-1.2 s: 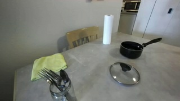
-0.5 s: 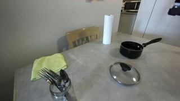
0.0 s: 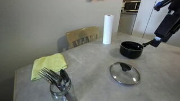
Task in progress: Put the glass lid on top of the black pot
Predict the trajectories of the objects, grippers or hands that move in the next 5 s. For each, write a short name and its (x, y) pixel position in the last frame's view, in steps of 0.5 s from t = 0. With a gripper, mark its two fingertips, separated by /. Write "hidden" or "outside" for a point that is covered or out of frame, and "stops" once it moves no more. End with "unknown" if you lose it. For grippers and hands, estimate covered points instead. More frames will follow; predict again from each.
glass lid: (125, 73) (125, 73) (125, 73) (125, 73) (125, 73) (125, 73) (125, 73) (125, 73) (129, 70) (129, 59) (129, 50)
robot gripper: (153, 46)/(163, 42) (151, 50)/(161, 45) (146, 61)/(152, 53) (136, 73)/(141, 61) (133, 73)/(138, 62) (124, 70)/(131, 62) (120, 70)/(128, 63) (119, 70)/(125, 66) (124, 66)/(127, 63) (124, 57)/(127, 54) (125, 47)/(128, 46)

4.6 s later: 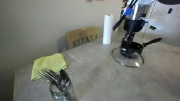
glass lid: (128, 57) (129, 48) (130, 40) (131, 39) (131, 40) (132, 42) (132, 44) (132, 44) (133, 45) stops
robot gripper: (123, 54)/(127, 52) (126, 45)/(129, 44) (128, 37)/(130, 37) (128, 36)/(131, 36) (129, 37)/(131, 37) (130, 39)/(132, 39) (131, 41)/(133, 40) (130, 41)/(133, 40) (130, 42)/(134, 41) (130, 41)/(135, 41) (130, 37)/(134, 38)

